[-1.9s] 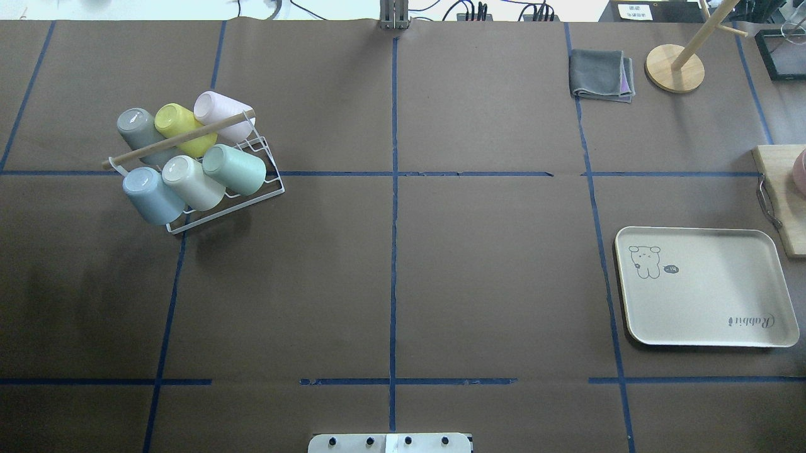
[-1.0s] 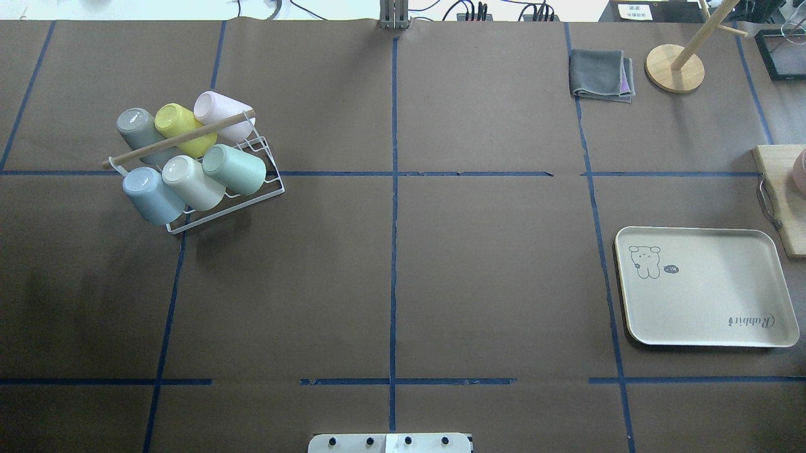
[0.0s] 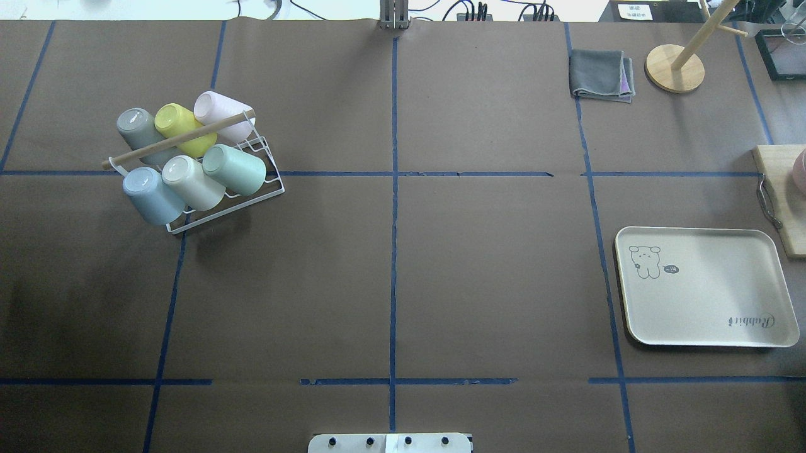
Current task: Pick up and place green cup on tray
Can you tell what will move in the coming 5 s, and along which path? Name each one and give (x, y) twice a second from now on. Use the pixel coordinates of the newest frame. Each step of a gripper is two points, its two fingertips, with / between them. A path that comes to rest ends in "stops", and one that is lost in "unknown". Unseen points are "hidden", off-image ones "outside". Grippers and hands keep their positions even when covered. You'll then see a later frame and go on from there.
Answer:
cream tray with rabbit print: (705, 287) (705, 287) (705, 287) (705, 287) (708, 287) (705, 285) (694, 282) (658, 273) (565, 242) (476, 229) (412, 240)
robot's right gripper: outside (787, 261)/outside (776, 285)/outside (769, 292)/(805, 295) (774, 295)/(797, 297) (781, 296)/(788, 296) (779, 291)/(782, 291) (749, 276)/(751, 276) (667, 238)/(669, 239) (552, 241)/(553, 241) (493, 255)/(495, 255)

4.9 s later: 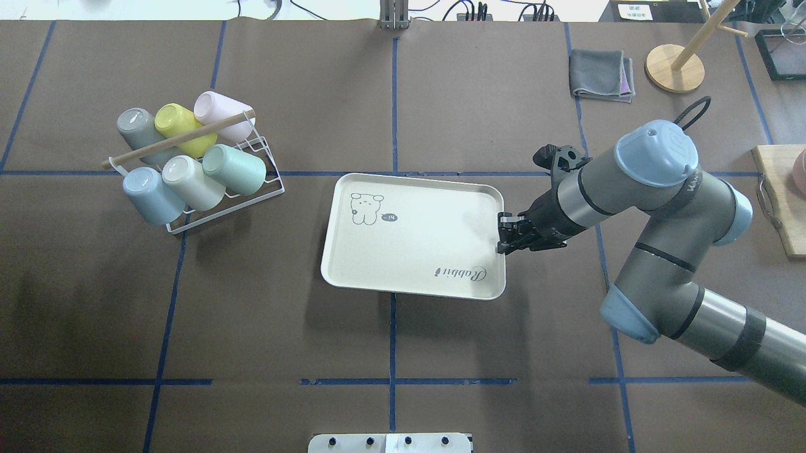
cream tray with rabbit print: (414, 237) (407, 250) (400, 264) (395, 272) stops
robot's left gripper: outside outside outside outside (8, 130)/(47, 153) (110, 138)/(150, 173) (195, 168)/(220, 219) (250, 170)/(255, 224) (285, 157)/(273, 207) (273, 158)/(255, 205) (275, 158)/(255, 203)
robot's right gripper: (502, 248)/(505, 249) (480, 265)/(483, 266) (479, 271)/(482, 271) (471, 261)/(499, 265) (487, 244)/(531, 252) (517, 239)/(560, 249) (541, 235)/(585, 247) (601, 223)/(646, 232) (668, 225)/(714, 228) (679, 228)/(725, 231) (682, 229)/(728, 232)

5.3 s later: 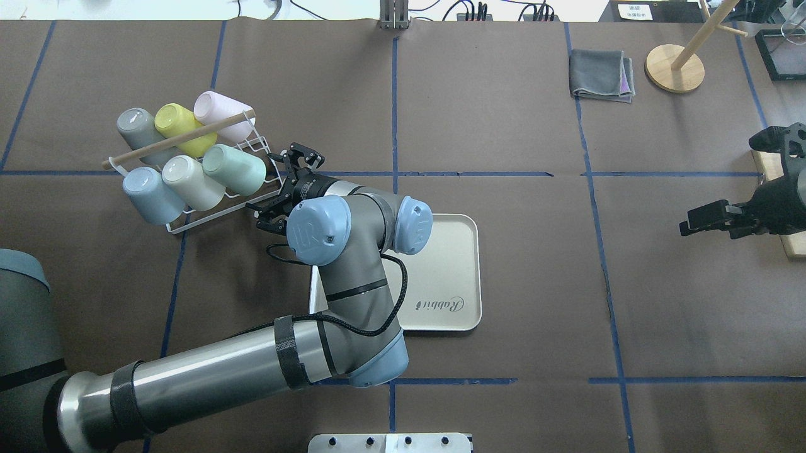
green cup: (234, 169) (234, 169) (234, 169) (234, 169) (233, 168) (230, 162) (224, 151) (216, 139) (204, 128) (228, 134) (268, 147)
robot's left gripper: (271, 159)/(250, 204) (265, 155)/(246, 200) (263, 149)/(243, 193) (256, 147)/(236, 191) (250, 147)/(230, 191) (247, 149)/(229, 189) (243, 148)/(230, 178) (230, 130)/(214, 160) (219, 119)/(202, 152) (235, 110)/(223, 147) (300, 134)/(309, 170)

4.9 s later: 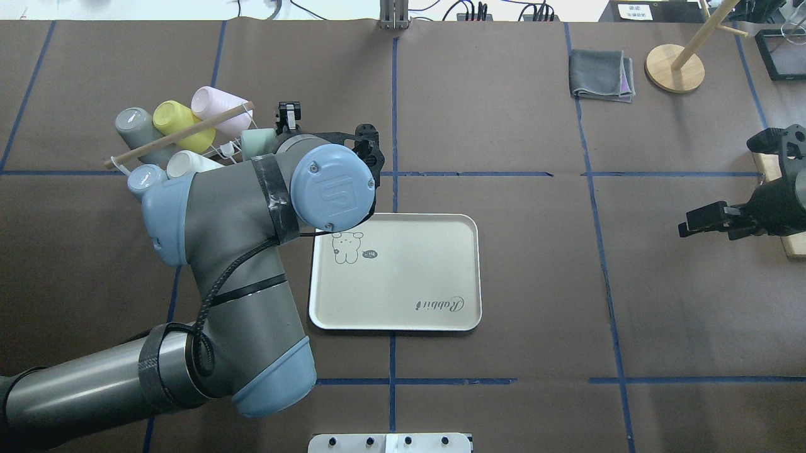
green cup: (268, 147) hidden (397, 172) (406, 194) (398, 218) (398, 231) (399, 236) (400, 238) stops
robot's left gripper: (281, 128)/(283, 165) (338, 143)/(358, 173) (382, 163)/(407, 188) (396, 185)/(421, 208) (387, 211)/(411, 233) (388, 221)/(413, 242) (389, 226)/(416, 250) (388, 227)/(415, 253) (384, 227)/(416, 256) (386, 222)/(421, 255) (390, 198)/(428, 236)

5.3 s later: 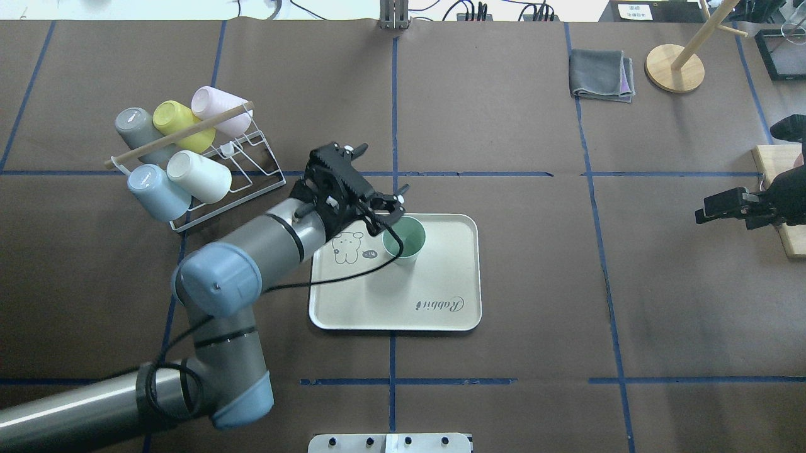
robot's left gripper: (369, 150)/(407, 188) (258, 40)/(296, 75) (104, 13)/(153, 39) outside/(6, 102) outside outside outside outside outside outside outside
robot's right gripper: (699, 218)/(746, 224) (734, 210)/(783, 216) (775, 206)/outside outside outside outside outside outside outside outside outside

